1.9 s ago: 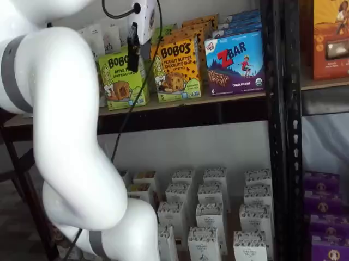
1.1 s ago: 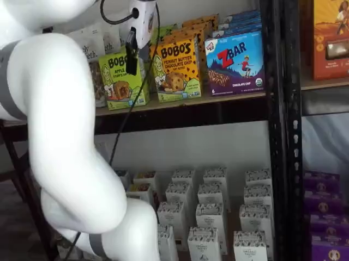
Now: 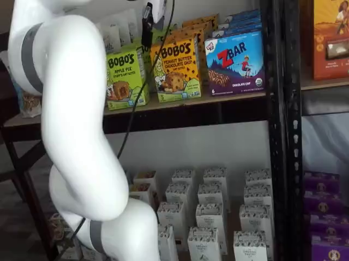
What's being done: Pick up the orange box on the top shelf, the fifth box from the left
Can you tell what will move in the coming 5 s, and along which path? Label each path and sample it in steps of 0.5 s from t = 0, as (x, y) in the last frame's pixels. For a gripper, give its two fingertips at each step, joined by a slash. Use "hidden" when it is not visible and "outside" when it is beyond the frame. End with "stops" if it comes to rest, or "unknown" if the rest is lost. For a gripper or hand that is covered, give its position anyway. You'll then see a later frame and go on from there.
gripper: (148, 44)/(158, 29) (150, 43)/(160, 28) (156, 43)/(165, 29) (165, 42)/(173, 29) (167, 44)/(175, 32) (169, 48)/(177, 35) (173, 56)/(181, 42) (175, 60)/(182, 47) (176, 61)/(183, 49) (177, 63)/(184, 51) (177, 63)/(183, 52)

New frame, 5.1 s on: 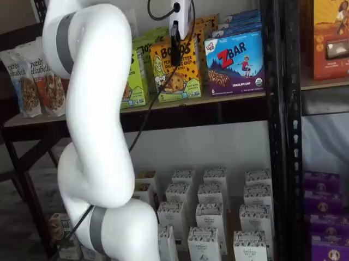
orange Bobo's peanut butter chocolate chip box: (176, 70) (176, 70) (176, 70) (175, 70) (175, 70) (175, 70) (172, 70) (169, 76) (166, 85) (165, 87) (164, 89)
gripper: (177, 63)/(183, 53) (177, 63)/(181, 55) (178, 63)/(182, 56) (177, 63)/(181, 56) (176, 63)/(180, 56) (177, 63)/(180, 58) (173, 63)/(176, 58) (171, 68)/(174, 63) (168, 79)/(171, 74) (162, 71)/(165, 66) (162, 74)/(165, 69)

